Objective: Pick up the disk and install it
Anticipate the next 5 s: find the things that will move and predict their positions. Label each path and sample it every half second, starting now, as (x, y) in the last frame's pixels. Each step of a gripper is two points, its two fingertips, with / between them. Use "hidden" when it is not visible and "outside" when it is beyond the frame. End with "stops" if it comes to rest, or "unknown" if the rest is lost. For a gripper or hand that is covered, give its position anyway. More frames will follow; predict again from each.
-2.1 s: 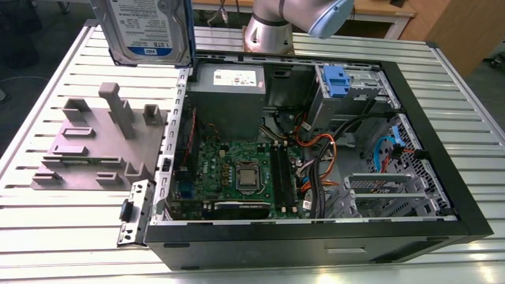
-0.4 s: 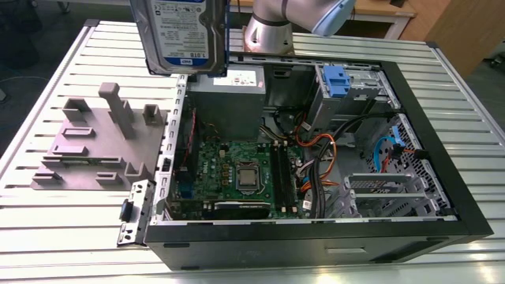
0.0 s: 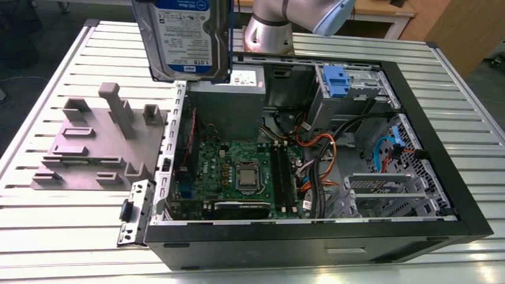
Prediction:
hard disk in blue caddy: (186, 32) (198, 36) (213, 38) (230, 40) (240, 43) (248, 44) (256, 46) (264, 47) (274, 49) stops
gripper: outside outside/(161, 4) outside/(181, 8) outside/(200, 11) (214, 1)/(212, 12) (218, 3)/(217, 15) (224, 6)/(224, 19) (237, 9)/(237, 21) (247, 14)/(248, 26) stops

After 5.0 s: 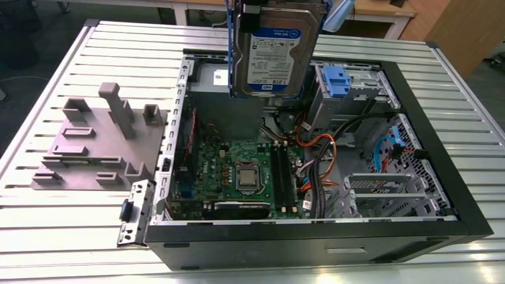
hard disk in blue caddy: (274, 51) (274, 53) (275, 54) (279, 54) (283, 56) (286, 60) (287, 65) (290, 68) (295, 70) (301, 72) (302, 75)
gripper: (247, 17)/(248, 29) (247, 18)/(248, 30) (247, 20)/(248, 32) (251, 21)/(252, 33) (257, 21)/(258, 34) (258, 25)/(259, 38) (259, 31)/(260, 44) (259, 35)/(261, 49) (268, 37)/(269, 50) (273, 38)/(275, 51) (273, 41)/(275, 54)

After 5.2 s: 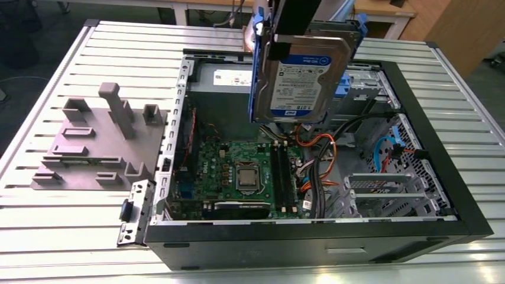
hard disk in blue caddy: (302, 76) (305, 83) (309, 89) (318, 94) (332, 96) (335, 97) (336, 98) (336, 99) (337, 101) stops
gripper: (274, 42)/(276, 56) (274, 48)/(276, 63) (276, 56)/(278, 72) (288, 61)/(291, 77) (304, 63)/(308, 79) (307, 64)/(312, 79) (308, 64)/(312, 80) (308, 65)/(312, 81) (309, 68)/(313, 84) (310, 72)/(314, 89) (310, 72)/(314, 89)

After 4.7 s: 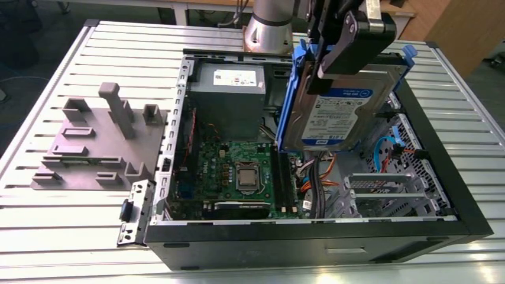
hard disk in blue caddy: (339, 105) (339, 105) (339, 105) (339, 106) (340, 108) (342, 111) (342, 111) (343, 111) (344, 111) (353, 113) (361, 115)
gripper: (310, 72)/(314, 89) (310, 72)/(314, 89) (310, 72)/(314, 89) (310, 73)/(314, 89) (311, 75)/(315, 92) (311, 78)/(316, 96) (311, 78)/(316, 96) (312, 78)/(316, 96) (314, 79)/(319, 96) (325, 79)/(330, 97) (331, 82)/(337, 100)

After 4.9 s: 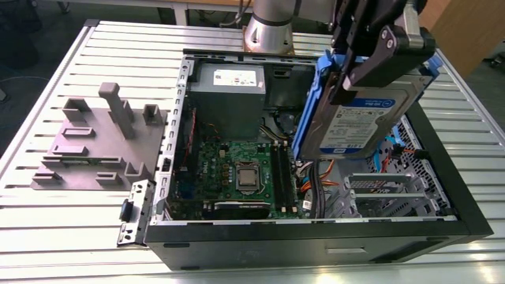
hard disk in blue caddy: (360, 114) (366, 120) (372, 126) (380, 128) (388, 131) (394, 136) (400, 138) (406, 140) (411, 142) (416, 143) (420, 144)
gripper: (330, 81)/(336, 98) (334, 90)/(340, 108) (340, 95)/(346, 114) (351, 97)/(358, 115) (359, 99)/(367, 118) (367, 104)/(375, 123) (373, 107)/(382, 126) (380, 110)/(389, 129) (387, 113)/(396, 132) (393, 114)/(402, 133) (398, 116)/(407, 135)

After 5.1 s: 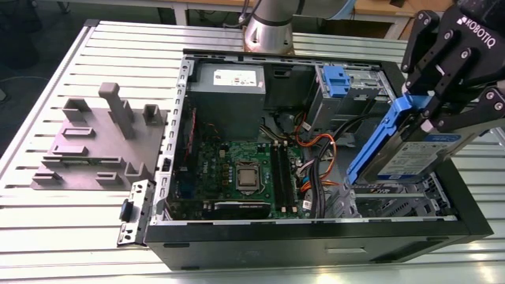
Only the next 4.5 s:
hard disk in blue caddy: (421, 144) (424, 146) (426, 147) (425, 149) (424, 150) (423, 151) (423, 153) (421, 154) stops
gripper: (398, 116)/(408, 135) (403, 118)/(413, 137) (405, 121)/(414, 140) (405, 123)/(414, 142) (404, 125)/(413, 143) (403, 126)/(412, 145) (402, 127)/(412, 146) (401, 128)/(411, 147) (400, 130)/(409, 149) (398, 133)/(407, 152)

